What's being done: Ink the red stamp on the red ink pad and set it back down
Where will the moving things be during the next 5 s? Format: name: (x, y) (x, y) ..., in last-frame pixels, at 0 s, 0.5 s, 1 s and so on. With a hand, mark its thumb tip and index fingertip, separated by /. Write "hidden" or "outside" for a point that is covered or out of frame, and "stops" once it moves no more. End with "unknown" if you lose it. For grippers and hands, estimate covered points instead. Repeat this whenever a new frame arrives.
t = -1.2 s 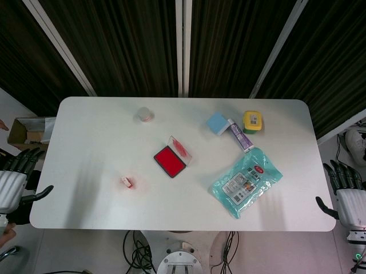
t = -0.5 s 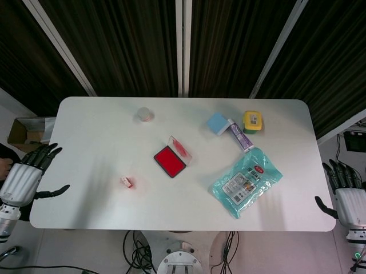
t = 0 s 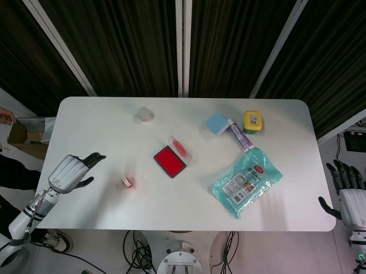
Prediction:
small red and white stamp: (127, 182) (127, 182) (127, 182) (127, 182) (126, 184) (126, 185) (130, 179) (147, 166) (161, 161) (167, 160) (170, 160)
left robot hand: (93, 178)/(106, 156) (108, 190)/(124, 172) (117, 190)/(129, 176) (124, 187)/(133, 178) (124, 187)/(131, 179) (125, 188)/(130, 180) (130, 182)/(132, 175) (148, 170)/(151, 162) (161, 165)/(165, 156) (166, 164)/(171, 155) (169, 164)/(174, 155)
bystander's left hand: (10, 123)/(15, 122) (11, 184)/(14, 179) outside outside outside (9, 195)/(11, 189) (6, 164)/(10, 161) (6, 127)/(12, 129) (16, 140)/(23, 141) (21, 160)/(30, 160) (13, 135)/(19, 134)
bystander's right hand: outside outside outside outside outside outside outside (4, 199)/(11, 205) outside outside (8, 207)/(7, 216)

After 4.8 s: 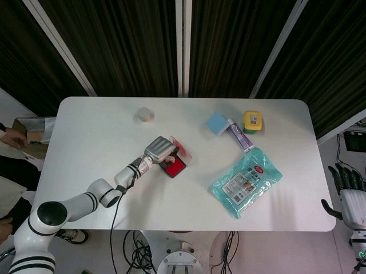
small red and white stamp: (169, 160) (170, 160) (154, 162) (126, 175) (125, 180) (124, 180) (125, 179) (126, 178) (126, 179) (125, 182) (125, 183)
left robot hand: (169, 164)/(174, 155) (169, 164)/(174, 155) (154, 166)/(158, 158) (127, 178)/(130, 171) (127, 183)/(128, 175) (125, 183)/(127, 176) (125, 183)/(130, 174) (124, 182)/(134, 171) (122, 183)/(133, 170) (122, 184)/(132, 172) (118, 184)/(127, 171)
bystander's left hand: (18, 147)/(26, 146) (4, 117)/(10, 116) (13, 140)/(20, 139) (14, 162)/(23, 162) (6, 136)/(13, 136) (12, 134)/(19, 131) (20, 158)/(24, 153) (14, 148)/(19, 142) (12, 140)/(18, 133) (21, 155)/(25, 149) (21, 156)/(25, 150)
bystander's right hand: (12, 219)/(11, 228) (3, 191)/(1, 198) outside outside (9, 200)/(8, 208) (5, 201)/(2, 208) outside (10, 225)/(10, 232) (9, 186)/(18, 192) outside (6, 261)/(2, 265)

